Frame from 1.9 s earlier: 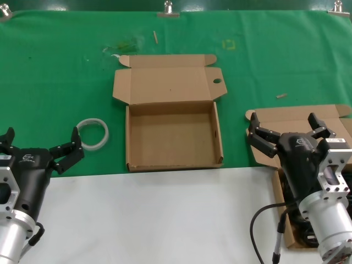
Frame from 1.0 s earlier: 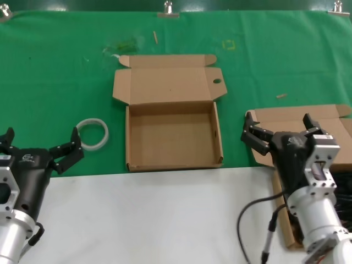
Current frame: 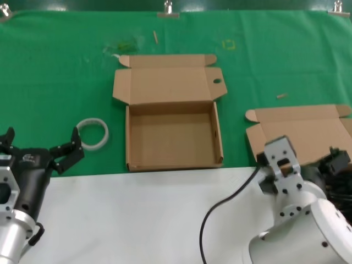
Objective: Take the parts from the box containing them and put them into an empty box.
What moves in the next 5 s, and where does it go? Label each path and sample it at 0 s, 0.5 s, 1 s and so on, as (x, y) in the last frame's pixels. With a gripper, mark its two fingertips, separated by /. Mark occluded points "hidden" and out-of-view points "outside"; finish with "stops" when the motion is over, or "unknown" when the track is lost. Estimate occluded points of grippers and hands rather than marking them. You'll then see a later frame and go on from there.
bundled black power cable: (320, 179) (320, 179) (320, 179) (320, 179) (320, 179) (320, 179) (320, 179) (320, 180) (320, 169) (320, 159) (301, 141)
robot's right gripper: (274, 172)/(329, 151) (306, 204)/(348, 164) (327, 205)/outside (327, 201)/outside (326, 202)/(350, 156) (321, 206)/(343, 161) (320, 206)/(339, 165) (322, 199)/(335, 171) (324, 189)/(329, 178) (321, 180)/(326, 172) (305, 145)/(310, 137)

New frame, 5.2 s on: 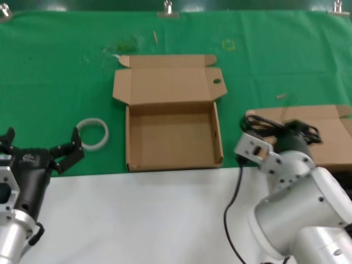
bundled black power cable: (282, 129) (235, 120) (198, 108) (184, 107) (175, 107) (173, 111) (179, 112) (161, 107) (156, 109) (161, 114) (158, 115)
robot's right gripper: (279, 135)/(284, 127) (234, 125)/(237, 117) (198, 113)/(203, 106) (184, 112)/(188, 104) (174, 114)/(179, 107) (171, 119)/(177, 112) (180, 122)/(185, 115) (154, 115)/(160, 108) (149, 116)/(154, 109) (168, 125)/(173, 118) (155, 123)/(162, 117)

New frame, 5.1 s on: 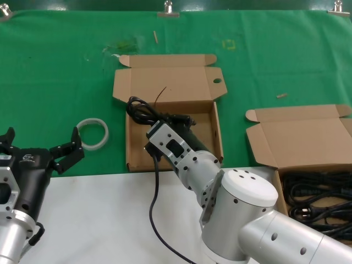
bundled black power cable: (157, 116) (142, 117) stops
robot's right gripper: (155, 124)/(161, 116) (152, 127)/(165, 114) (148, 133)/(171, 110) (146, 132)/(183, 101) (157, 117)/(206, 93) (182, 106)/(235, 91) (214, 103)/(269, 96) (249, 110)/(305, 108) (262, 115)/(318, 114) stops

